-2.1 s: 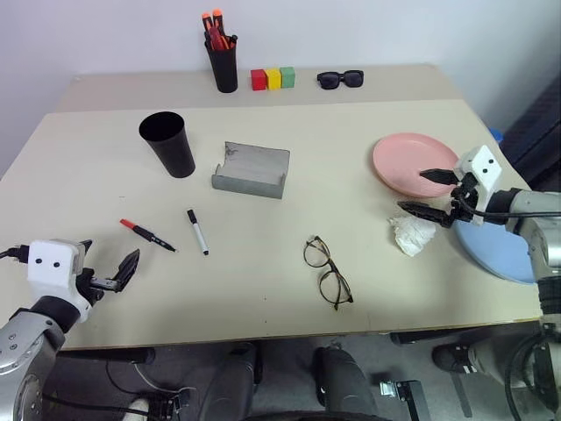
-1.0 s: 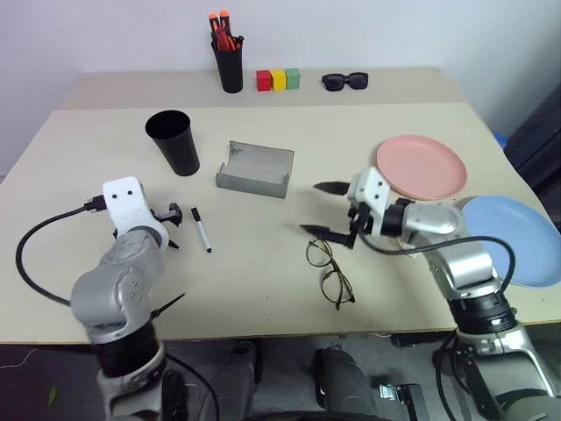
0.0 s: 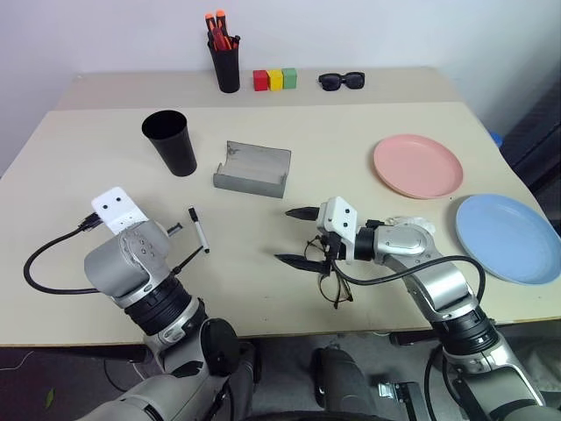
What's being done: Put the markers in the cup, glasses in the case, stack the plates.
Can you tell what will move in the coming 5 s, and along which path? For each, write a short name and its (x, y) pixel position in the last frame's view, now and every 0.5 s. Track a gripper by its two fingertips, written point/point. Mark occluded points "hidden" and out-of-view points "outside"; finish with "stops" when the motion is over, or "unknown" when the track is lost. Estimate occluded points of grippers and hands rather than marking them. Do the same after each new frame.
black marker with red cap: hidden hidden (144, 62) (165, 90) hidden (181, 146) (181, 146) (181, 146) (181, 146) (181, 146) hidden
white marker with black cap: (200, 231) (200, 231) (200, 231) (200, 231) (200, 231) (200, 231) (200, 231) hidden hidden (136, 63) (150, 87)
left gripper: (146, 237)/(152, 232) (137, 146)/(144, 144) (141, 67)/(149, 67) (156, 87)/(171, 86) (149, 110)/(180, 107) (137, 140)/(175, 138) (171, 210)/(202, 205) (170, 194)/(187, 189) (146, 134)/(153, 131) (133, 65)/(140, 64) (146, 86)/(156, 85)
right gripper: (285, 213)/(273, 255) (280, 207)/(268, 249) (280, 193)/(264, 233) (297, 155)/(271, 189) (305, 146)/(277, 178) (311, 159)/(289, 196) (312, 166)/(293, 204) (310, 167)/(292, 205) (308, 167)/(288, 205) (294, 114)/(261, 146) (291, 124)/(259, 155)

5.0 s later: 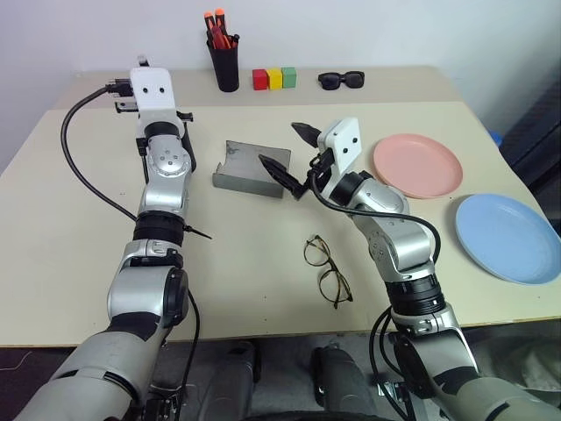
white marker with black cap: (150, 87) hidden (174, 145) (174, 145) (174, 145) (174, 145) (174, 145) (174, 145) (174, 145) (173, 145) (167, 146)
gray glasses case: (253, 170) (253, 170) (253, 170) (253, 172) (253, 180) (256, 202) (252, 221) (252, 221) (252, 221) (250, 221) (244, 223)
tortoiseshell eyeglasses: (330, 271) (330, 271) (330, 271) (330, 271) (330, 271) (330, 271) (330, 271) (331, 271) (333, 272) (327, 261) (299, 221)
left gripper: (146, 86)/(156, 85) (173, 111)/(204, 119) (214, 138)/(243, 158) (233, 170)/(251, 188) (243, 190)/(251, 203) (246, 216)/(252, 225) (244, 230)/(246, 243) (241, 224)/(246, 248) (232, 266)/(241, 292) (229, 261)/(241, 285) (206, 257)/(220, 278)
right gripper: (291, 124)/(259, 155) (306, 141)/(280, 176) (326, 162)/(307, 202) (342, 190)/(328, 230) (356, 205)/(340, 245) (354, 205)/(339, 244) (354, 218)/(339, 253) (351, 234)/(335, 262) (342, 253)/(327, 270) (329, 256)/(327, 261) (301, 219)/(299, 223)

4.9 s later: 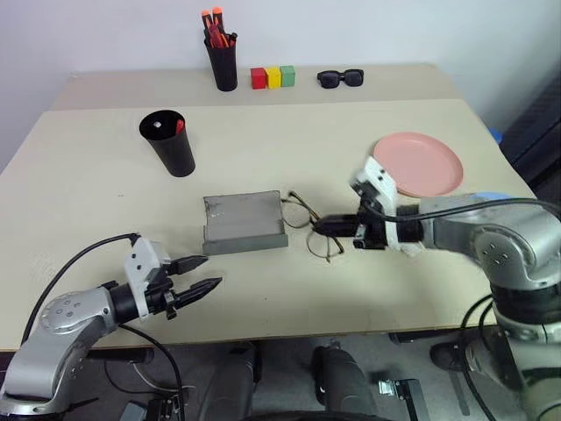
gray glasses case: (245, 223) (242, 226) (242, 226) (245, 227) (246, 228) (245, 232) (247, 237) (248, 239) (250, 240) (256, 239) (256, 239)
tortoiseshell eyeglasses: (312, 226) (245, 201) (248, 226) (248, 233) (248, 233) (246, 234) hidden hidden hidden hidden hidden
pink plate: (420, 167) (411, 162) (411, 162) (411, 162) (411, 162) (411, 162) (413, 162) (415, 161) (436, 153) (494, 165) (519, 238)
crumpled white tissue: (414, 234) hidden hidden hidden hidden hidden hidden hidden (414, 222) (416, 234) (416, 234)
left gripper: (209, 258)/(223, 279) (195, 253)/(210, 272) (182, 257)/(200, 275) (194, 221)/(207, 232) (220, 183)/(224, 185) (243, 199)/(246, 202) (256, 215)/(259, 219) (272, 227)/(275, 231) (287, 235)/(289, 239) (314, 242)/(316, 246) (322, 246)/(323, 250)
right gripper: (314, 225)/(312, 229) (248, 196)/(247, 202) (250, 219)/(251, 227) (253, 199)/(257, 233) (290, 188)/(280, 227) (336, 193)/(316, 229) (357, 188)/(343, 213) (381, 182)/(373, 196) (408, 177)/(404, 185) (466, 195)/(459, 204) (487, 249)/(476, 263)

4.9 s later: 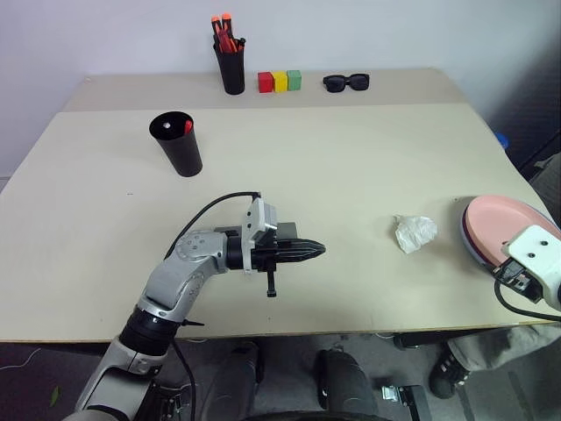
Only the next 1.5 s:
crumpled white tissue: (416, 234) (416, 234) (458, 231) (499, 229)
left gripper: (323, 246)/(325, 250) (315, 245)/(316, 249) (313, 233)/(316, 237) (312, 222)/(315, 225)
right gripper: (501, 257)/(494, 269) (430, 215)/(408, 239) (467, 217)/(449, 233) (504, 219)/(490, 227)

